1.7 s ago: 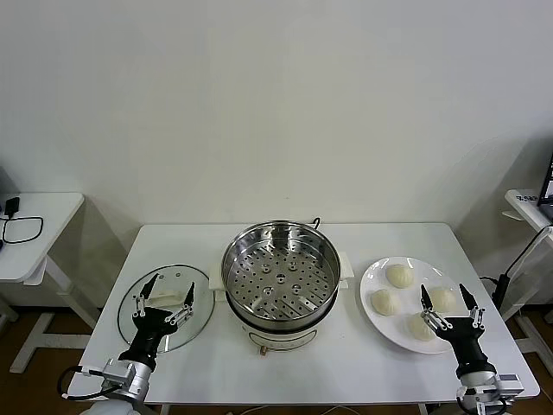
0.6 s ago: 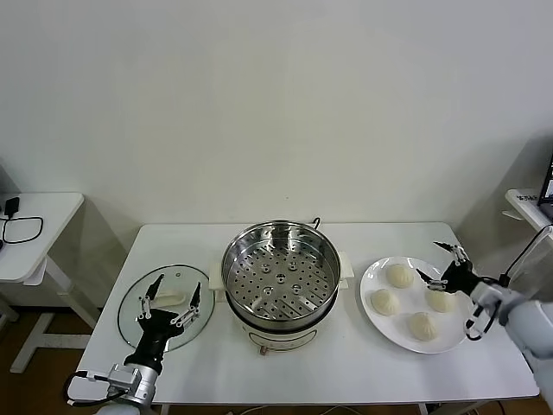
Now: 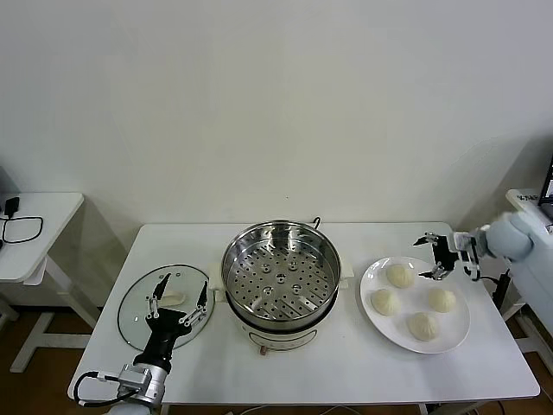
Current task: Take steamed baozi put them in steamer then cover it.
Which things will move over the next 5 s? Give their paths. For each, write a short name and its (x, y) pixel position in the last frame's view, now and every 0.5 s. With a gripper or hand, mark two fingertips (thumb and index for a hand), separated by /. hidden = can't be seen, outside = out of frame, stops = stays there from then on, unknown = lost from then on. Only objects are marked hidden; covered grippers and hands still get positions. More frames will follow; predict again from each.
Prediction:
white baozi: (399, 276) (399, 276) (399, 276) (399, 273) (400, 258) (401, 243) (359, 220) (299, 227) (283, 238) (277, 250) (276, 252)
robot's left gripper: (167, 275)/(205, 283) (165, 277)/(203, 285) (164, 278)/(202, 286) (165, 278)/(203, 286) (167, 278)/(205, 285) (165, 278)/(203, 286) (158, 277)/(197, 285) (147, 276)/(185, 283) (140, 277)/(178, 284) stops
robot's right gripper: (418, 248)/(425, 278) (411, 259)/(420, 286) (401, 262)/(410, 289) (402, 266)/(410, 288) (405, 260)/(414, 283) (396, 230)/(415, 252) (336, 209)/(365, 222) (279, 225)/(308, 229) (269, 241)/(296, 243) (268, 247)/(297, 250) (285, 226)/(317, 235)

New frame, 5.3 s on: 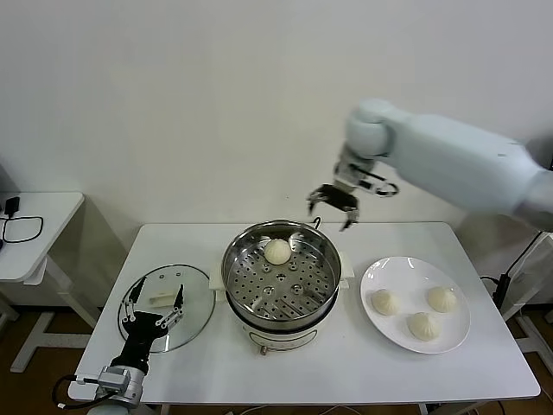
white baozi: (385, 302) (385, 302) (385, 302) (385, 302) (385, 302) (387, 301) (393, 294) (380, 271) (329, 253) (275, 261) (254, 275)
robot's left gripper: (143, 279)/(182, 286) (149, 278)/(187, 286) (152, 280)/(191, 288) (153, 280)/(191, 288) (153, 281)/(191, 289) (153, 281)/(191, 289) (156, 279)/(194, 287) (160, 279)/(198, 287) (155, 276)/(193, 285) (141, 277)/(180, 285) (134, 279)/(172, 286)
robot's right gripper: (335, 215)/(365, 235) (397, 252)/(417, 281) (399, 278)/(412, 307) (390, 286)/(400, 315) (387, 288)/(396, 317) (386, 291)/(394, 315) (394, 285)/(402, 309) (388, 256)/(397, 284) (321, 235)/(331, 264) (267, 251)/(276, 277) (254, 263)/(264, 290)

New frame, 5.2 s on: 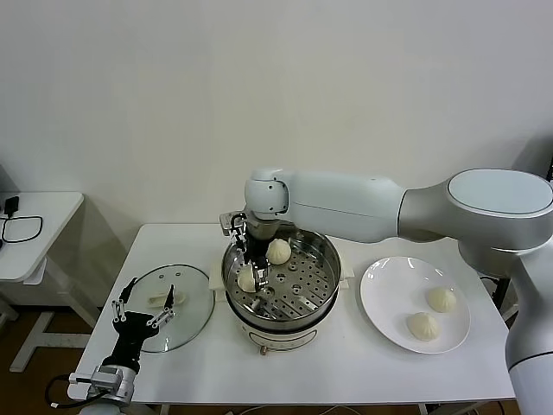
white baozi: (423, 326) (423, 326) (423, 326) (423, 326) (423, 326) (423, 326) (424, 321) (417, 298) (364, 264) (315, 240) (293, 275)
robot's left gripper: (133, 279)/(172, 286) (140, 280)/(178, 288) (146, 282)/(184, 290) (149, 281)/(188, 290) (152, 281)/(190, 291) (152, 282)/(190, 291) (155, 282)/(193, 291) (154, 281)/(192, 290) (151, 280)/(189, 289) (141, 279)/(180, 288) (138, 280)/(176, 288)
robot's right gripper: (254, 260)/(264, 289) (319, 237)/(333, 268) (407, 280)/(425, 313) (435, 310)/(451, 344) (432, 310)/(445, 343) (424, 312)/(435, 343) (423, 313)/(433, 341) (421, 273)/(431, 301) (362, 214)/(384, 239) (300, 236)/(331, 245) (279, 279)/(310, 280)

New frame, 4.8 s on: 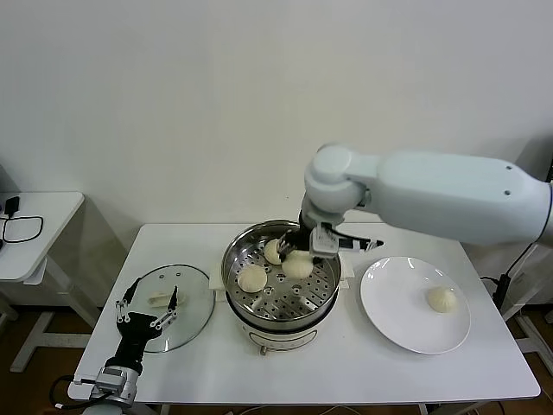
white baozi: (297, 265) (287, 290) (281, 301) stops
white baozi: (441, 299) (441, 299) (441, 299) (441, 299) (441, 299) (441, 299) (441, 299) (441, 299) (441, 299) (440, 297) (434, 272)
smartphone: hidden (54, 366) (44, 366) (27, 367) (18, 368) (22, 370) (22, 373) stops
hand on the left: outside (41, 372)/(38, 363) (31, 372)/(28, 364) (14, 373)/(12, 364) (5, 374)/(3, 366) (8, 375)/(6, 368) stops
hand on the right: outside outside outside outside (26, 387)/(35, 364) (29, 385)/(39, 363) (35, 386)/(38, 365) (34, 388)/(38, 365) (33, 389)/(39, 365) (23, 393)/(39, 367) (38, 393)/(39, 368)
robot's left gripper: (138, 279)/(176, 288) (136, 281)/(175, 289) (134, 282)/(172, 290) (137, 283)/(175, 291) (142, 282)/(180, 290) (152, 281)/(190, 290) (155, 281)/(193, 291) (155, 282)/(193, 292) (156, 283)/(193, 292) (158, 282)/(195, 292) (159, 279)/(196, 289)
robot's right gripper: (285, 265)/(317, 268) (275, 294)/(306, 293) (268, 301)/(299, 301) (269, 293)/(305, 296) (336, 243)/(369, 264) (431, 262)/(452, 293) (458, 274)/(471, 305) (449, 282)/(458, 312) (441, 287)/(449, 315) (441, 287)/(448, 312) (432, 260)/(439, 287)

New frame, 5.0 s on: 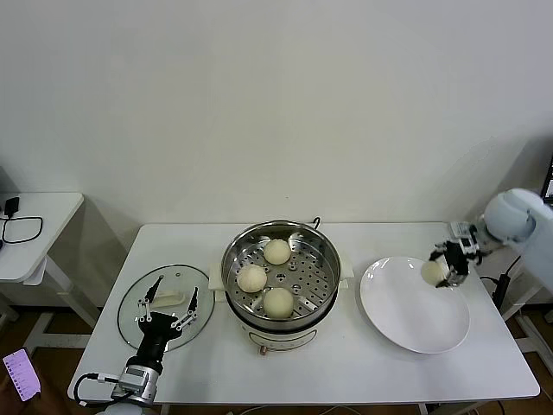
white baozi: (434, 272) (371, 253) (342, 255) (321, 262) (301, 269) stops
robot's left gripper: (159, 279)/(196, 289) (158, 278)/(195, 288) (152, 277)/(190, 287) (147, 278)/(184, 288) (145, 278)/(183, 288) (143, 278)/(181, 288) (145, 277)/(183, 287) (151, 275)/(189, 285) (151, 266)/(190, 275) (152, 263)/(190, 272) (139, 265)/(175, 278)
robot's right gripper: (432, 260)/(439, 287) (369, 239)/(379, 268) (324, 241)/(336, 269) (306, 249)/(318, 274) (300, 258)/(312, 282) (298, 259)/(312, 286) (310, 236)/(323, 266) (333, 206)/(333, 240) (376, 167)/(350, 193) (417, 217)/(381, 226) (437, 261)/(399, 261)

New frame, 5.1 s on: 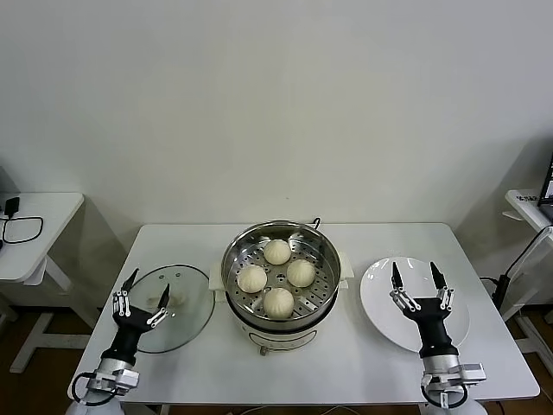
glass lid with white handle: (166, 308) (166, 308) (166, 308) (166, 308) (166, 308) (166, 308) (160, 303) (141, 284) (194, 274) (247, 265) (279, 265)
robot's left gripper: (137, 269)/(171, 284) (147, 288)/(165, 306) (157, 286)/(165, 305) (161, 277)/(167, 295) (168, 271)/(172, 289) (173, 278)/(175, 287) (170, 279)/(171, 281) (149, 256)/(150, 258) (171, 224)/(173, 227) (249, 226)/(249, 230) (292, 230)/(292, 234)
robot's right gripper: (437, 265)/(399, 265) (432, 277)/(394, 276) (429, 282)/(392, 280) (433, 283)/(396, 281) (435, 285)/(397, 283) (433, 286)/(396, 284) (432, 285)/(395, 284) (428, 285)/(391, 284) (430, 284)/(393, 283) (436, 284)/(398, 282) (438, 286)/(401, 284)

